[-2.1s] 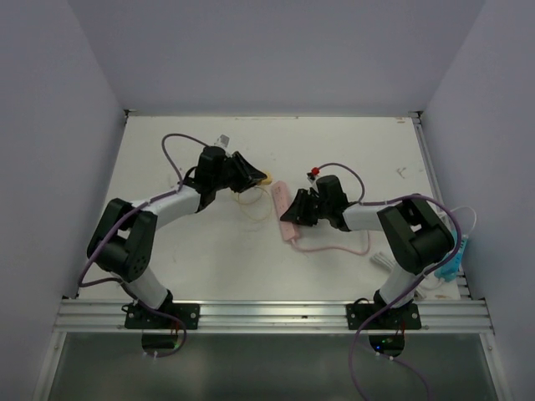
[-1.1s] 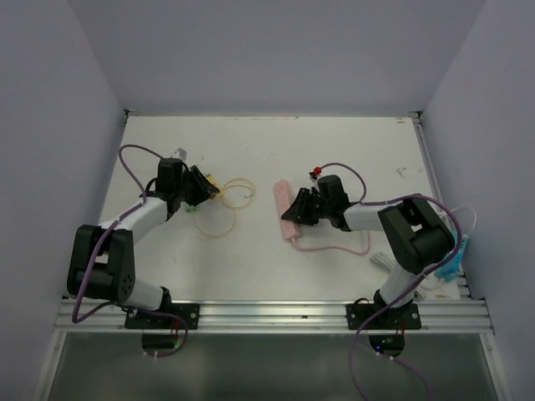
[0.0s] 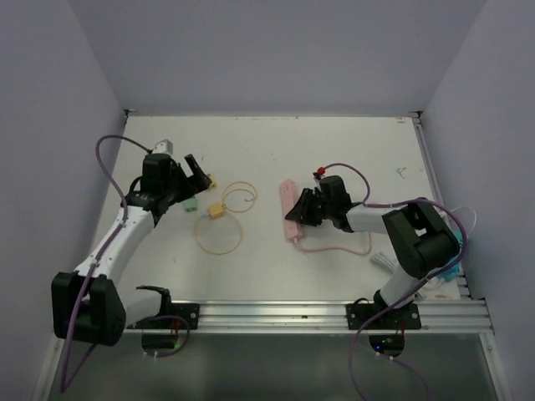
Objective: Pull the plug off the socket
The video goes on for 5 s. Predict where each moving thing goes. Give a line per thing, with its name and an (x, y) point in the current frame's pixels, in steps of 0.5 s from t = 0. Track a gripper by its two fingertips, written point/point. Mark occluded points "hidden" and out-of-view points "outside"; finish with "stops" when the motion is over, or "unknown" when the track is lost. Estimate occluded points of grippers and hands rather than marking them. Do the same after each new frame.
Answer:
pink power strip: (291, 210) (316, 215) (325, 217) (327, 217) (326, 217) (303, 200) (284, 187) (280, 184) (280, 184) (299, 155) (314, 138)
robot's left gripper: (186, 192)/(209, 181) (148, 191)/(178, 181) (145, 205)/(175, 195) (146, 203)/(177, 194) stops
robot's right gripper: (289, 220)/(295, 222) (309, 220)/(317, 223) (331, 213)/(358, 219) (367, 208)/(393, 220) (364, 207)/(372, 211) (329, 165)/(335, 166) (307, 145)/(329, 148) (296, 203)/(314, 197) (291, 205)/(306, 199) (306, 181)/(313, 180) (318, 146)/(338, 145)

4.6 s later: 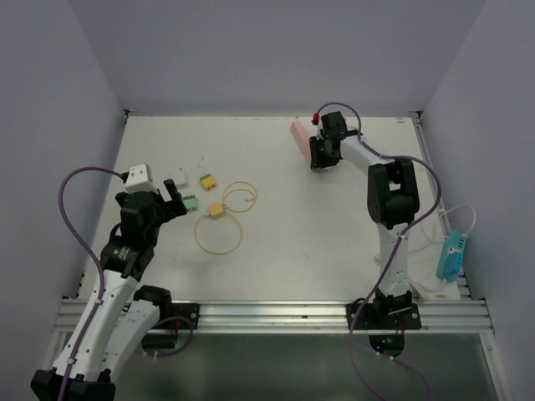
pink power strip: (306, 145) (317, 135) (321, 131) stops
robot's right gripper: (314, 167)/(320, 166) (321, 144)/(344, 144) (365, 187)/(394, 196) (373, 243)/(402, 255) (376, 263)/(385, 268) (369, 253)/(369, 253) (379, 233)/(407, 245) (370, 250)/(384, 257) (348, 247)/(356, 249) (362, 240)/(391, 248) (373, 253)/(396, 269)

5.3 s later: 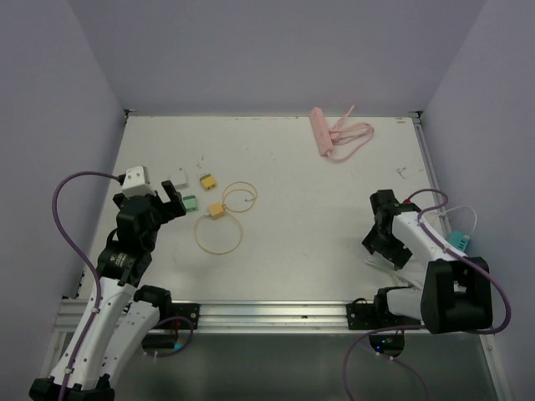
teal power strip: (451, 256) (437, 252) (430, 251) (428, 251) (428, 251) (391, 216) (318, 190) (285, 199) (286, 204) stops
blue plug adapter: hidden hidden hidden hidden hidden (353, 191) (316, 195) (290, 208) (293, 212) hidden hidden
thin white USB cable: (441, 228) (435, 229) (426, 229) (426, 229) (426, 229) (404, 193) (336, 155) (293, 150) stops
robot's left gripper: (148, 201)/(179, 193) (148, 201)/(179, 194) (148, 202)/(179, 194) (148, 202)/(179, 194) (149, 202)/(179, 194) (149, 202)/(179, 194) (150, 202)/(180, 194) (152, 203)/(183, 195) (172, 206)/(201, 201) (201, 216)/(226, 211) (203, 223)/(226, 217)
robot's right gripper: (372, 253)/(394, 267) (353, 244)/(365, 250) (318, 231)/(325, 233) (346, 248)/(371, 262) (349, 251)/(367, 274) (343, 252)/(344, 252) (283, 249)/(286, 249) (306, 276)/(319, 274) (299, 257)/(323, 250) (290, 216)/(308, 209) (287, 210)/(298, 206)

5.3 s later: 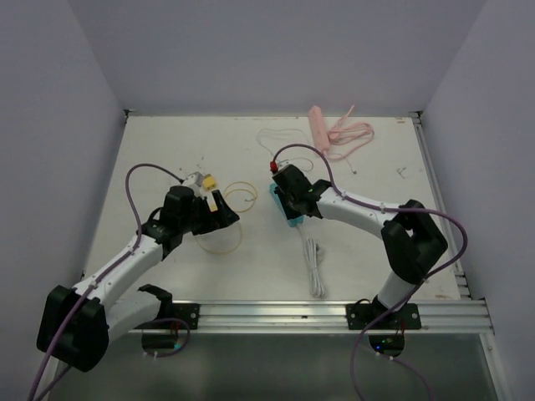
teal power strip: (286, 204) (288, 212) (290, 217) (292, 217) (293, 216) (290, 217) (286, 219) (285, 220) (284, 220) (284, 220) (280, 219)
blue plug adapter: hidden hidden hidden hidden hidden (346, 206) (357, 211) (359, 212) hidden (359, 212) (359, 212)
robot's left gripper: (216, 223)/(238, 217) (257, 219)/(276, 212) (276, 220)/(287, 215) (285, 217)/(287, 215) (286, 217)/(289, 215) (282, 217)/(284, 216) (267, 224)/(280, 218) (254, 220)/(275, 211) (225, 233)/(245, 223) (220, 243)/(240, 233) (222, 248)/(241, 237)
robot's right gripper: (289, 211)/(293, 209) (293, 224)/(297, 222) (292, 226)/(297, 224) (293, 225)/(298, 223) (295, 207)/(300, 206) (349, 208)/(353, 210) (352, 202)/(367, 215) (339, 200)/(361, 209) (295, 236)/(317, 229) (289, 246)/(309, 235) (288, 238)/(300, 232)

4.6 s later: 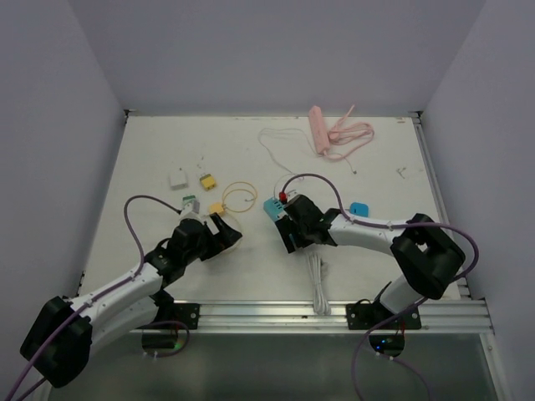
teal power strip: (284, 220) (279, 219) (275, 219) (273, 221) (272, 221) (270, 224) (269, 226) (267, 231) (265, 237) stops
robot's left gripper: (220, 245)/(239, 234) (223, 248)/(242, 237) (232, 246)/(249, 234) (256, 227)/(271, 216) (262, 231)/(275, 222) (270, 228)/(276, 224) (267, 230)/(274, 227) (264, 236)/(272, 235) (261, 241)/(268, 240) stops
robot's right gripper: (288, 245)/(308, 234) (287, 239)/(299, 232) (276, 240)/(289, 238) (271, 242)/(282, 243) (270, 243)/(281, 243) (269, 243)/(281, 244) (279, 243)/(299, 240) (284, 221)/(302, 210) (281, 216)/(290, 206) (274, 218)/(280, 209) (275, 222)/(279, 217)

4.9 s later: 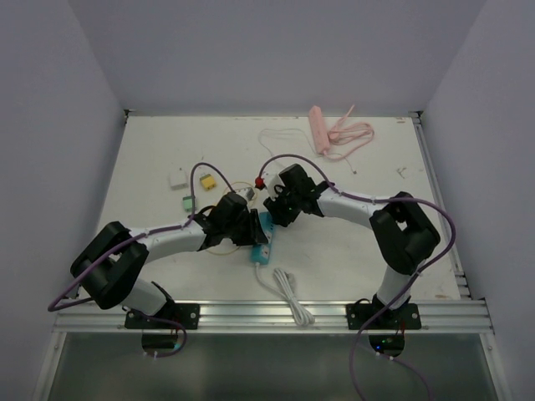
teal power strip: (262, 238) (262, 238) (264, 238) (263, 234) (258, 229) (252, 226) (252, 227) (256, 230) stops
thin white USB cable: (295, 160) (295, 163) (295, 163) (297, 167) (299, 174) (298, 172) (296, 168) (295, 163) stops
robot's left gripper: (258, 241)/(266, 240) (257, 240)/(264, 240) (257, 240)/(265, 240) (257, 239)/(265, 238) (253, 234)/(261, 232) (244, 229)/(253, 227) (248, 231)/(256, 230) (250, 233)/(258, 233) (253, 238)/(261, 238) stops
robot's right gripper: (275, 221)/(279, 215) (276, 221)/(277, 220) (280, 222)/(281, 220) (284, 222)/(285, 220) (293, 218)/(293, 218) (292, 230)/(303, 221) (276, 219)/(286, 209) (269, 215)/(277, 205) (267, 212)/(276, 200) (272, 220)/(277, 213) (271, 222)/(276, 215)

